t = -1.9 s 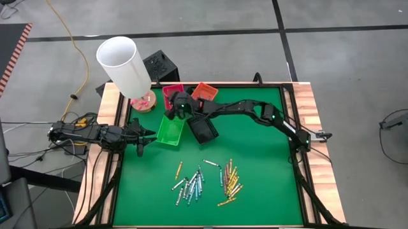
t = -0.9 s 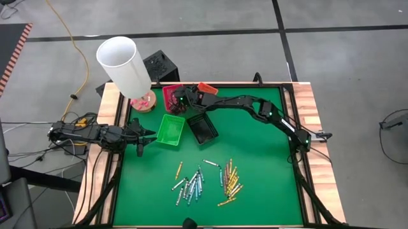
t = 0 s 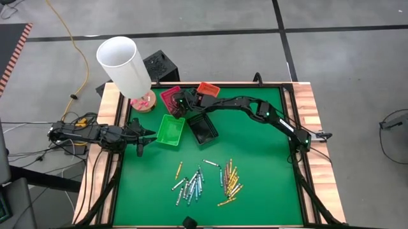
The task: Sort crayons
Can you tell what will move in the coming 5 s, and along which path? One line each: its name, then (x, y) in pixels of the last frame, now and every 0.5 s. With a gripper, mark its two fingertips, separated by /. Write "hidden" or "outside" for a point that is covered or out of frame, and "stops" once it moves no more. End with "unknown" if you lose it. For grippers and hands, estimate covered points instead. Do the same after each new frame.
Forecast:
robot's right gripper: (177, 103)/(178, 101) (174, 98)/(176, 94) (207, 111)/(209, 107) (221, 151)/(223, 147) (227, 170)/(230, 167) stops

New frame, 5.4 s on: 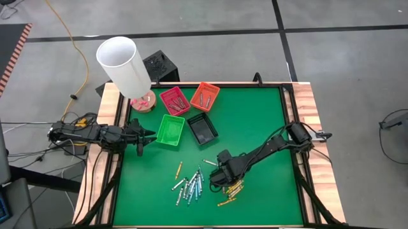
robot's right gripper: (228, 167)/(228, 167) (226, 167)/(226, 167) (222, 160)/(222, 160) (210, 142)/(210, 142) (181, 119)/(181, 119) (168, 97)/(168, 97) (175, 88)/(175, 88) (172, 94)/(172, 94) (170, 96)/(170, 96) (176, 97)/(176, 97) (175, 97)/(176, 95)

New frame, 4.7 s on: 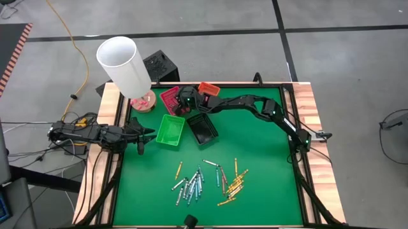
robot's right gripper: (176, 97)/(176, 96) (175, 97)/(176, 95) (173, 89)/(175, 86) (198, 96)/(200, 94) (224, 125)/(226, 123) (232, 159)/(234, 156) (242, 179)/(244, 177) (224, 178)/(229, 173) (221, 175)/(226, 170) (222, 175)/(226, 170) (224, 172)/(226, 170)

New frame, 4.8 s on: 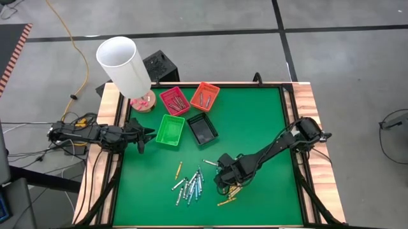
red crayon: hidden hidden hidden hidden (177, 115) (174, 102) stops
robot's right gripper: (222, 173)/(226, 170) (224, 170)/(224, 170) (216, 166)/(216, 166) (196, 147)/(196, 147) (177, 112)/(177, 112) (172, 100)/(172, 100) (168, 103)/(168, 103) (171, 100)/(171, 100) (172, 100)/(173, 99) stops

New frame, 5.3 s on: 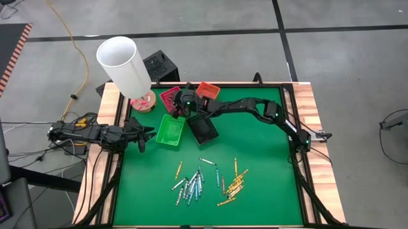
robot's right gripper: (170, 97)/(171, 95) (177, 104)/(178, 101) (203, 139)/(204, 136) (216, 176)/(218, 173) (222, 192)/(226, 185) (215, 184)/(220, 176) (211, 182)/(214, 175) (225, 171)/(230, 167) (224, 185)/(229, 180) (223, 182)/(228, 178) (222, 181)/(227, 177)

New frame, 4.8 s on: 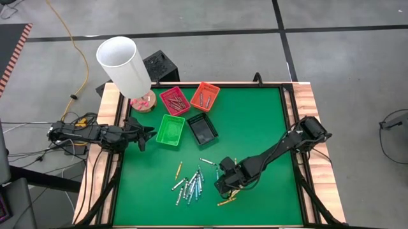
robot's right gripper: (222, 181)/(227, 177) (222, 181)/(227, 177) (221, 182)/(227, 178) (222, 182)/(227, 179) (221, 187)/(226, 183) (223, 182)/(226, 180) (224, 181)/(226, 180) (225, 179)/(225, 179) (220, 175)/(220, 175) (204, 152)/(204, 152) (177, 121)/(177, 121)

